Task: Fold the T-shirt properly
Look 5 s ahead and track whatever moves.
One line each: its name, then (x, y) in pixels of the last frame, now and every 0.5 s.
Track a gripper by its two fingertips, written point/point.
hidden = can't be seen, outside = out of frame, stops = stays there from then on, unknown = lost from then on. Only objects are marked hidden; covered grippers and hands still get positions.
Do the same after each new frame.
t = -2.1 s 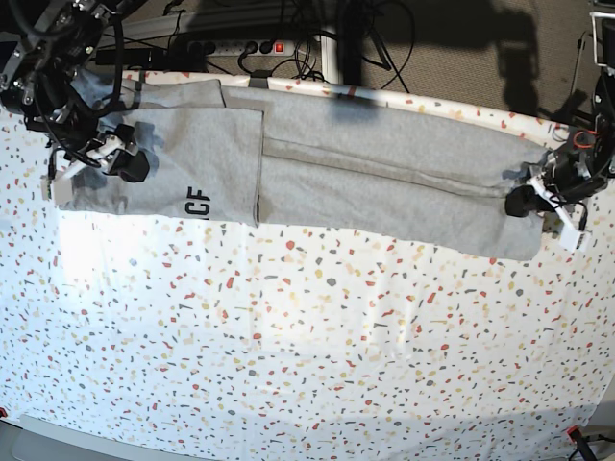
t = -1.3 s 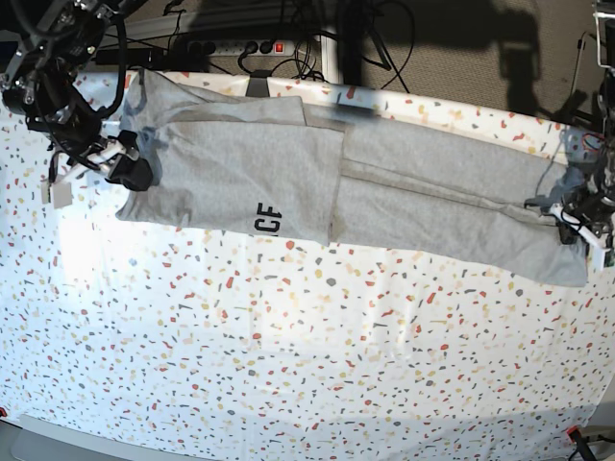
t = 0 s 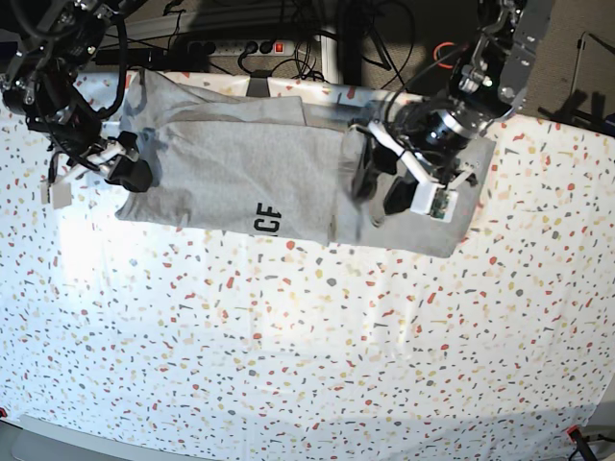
grey T-shirt with black lettering: (299, 170) (299, 170) (299, 170) (302, 171) (296, 168) (296, 173) (306, 184) (328, 196) (344, 199) (353, 198) (353, 196)
robot's left gripper: (384, 208)/(356, 196) (422, 236)/(393, 223) (436, 232)/(408, 219) (438, 232)/(410, 219) (442, 234)/(414, 220) (449, 214)/(422, 202) (427, 190)/(403, 177) (421, 189)/(398, 175) (421, 191)/(397, 177) (490, 222)/(466, 207) (498, 233)/(471, 221)
robot's right gripper: (143, 199)/(124, 198) (118, 187)/(99, 186) (137, 181)/(119, 179) (178, 183)/(160, 183) (191, 184)/(189, 184) (124, 197)/(123, 196) (211, 220)/(210, 220) (349, 252)/(347, 253) (417, 232)/(414, 234) (467, 255)/(447, 274) (412, 264)/(391, 285)

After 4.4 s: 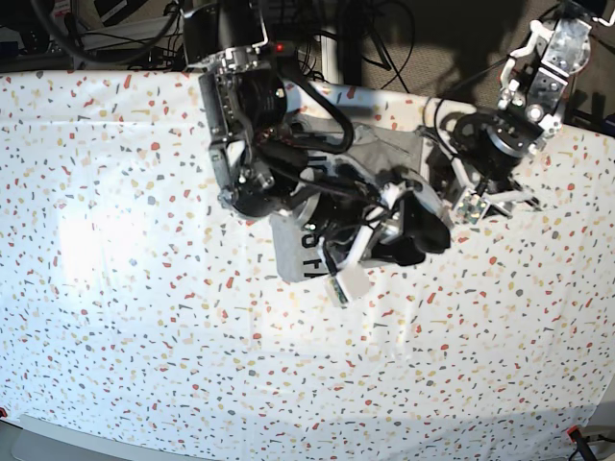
grey T-shirt with black lettering: (353, 198) (353, 197) (354, 195) (354, 194) (354, 194) (357, 196) (363, 212) (366, 228) (363, 227) stops
robot's left gripper: (468, 218)/(444, 202) (503, 225)/(477, 213) (408, 222)/(388, 210) (355, 166)/(355, 166) (450, 176)/(449, 176) (389, 156)/(389, 156) (418, 201)/(418, 201) (423, 249)/(422, 249) (443, 269)/(442, 269) (496, 244)/(496, 244) (528, 125)/(528, 125)
robot's right gripper: (464, 246)/(444, 265) (430, 255)/(409, 277) (314, 294)/(313, 295) (338, 284)/(337, 285) (332, 289)/(331, 290) (322, 260)/(321, 261) (302, 250)/(301, 250) (326, 207)/(325, 207) (313, 215)/(312, 216) (195, 197)/(194, 197) (127, 72)/(126, 72)

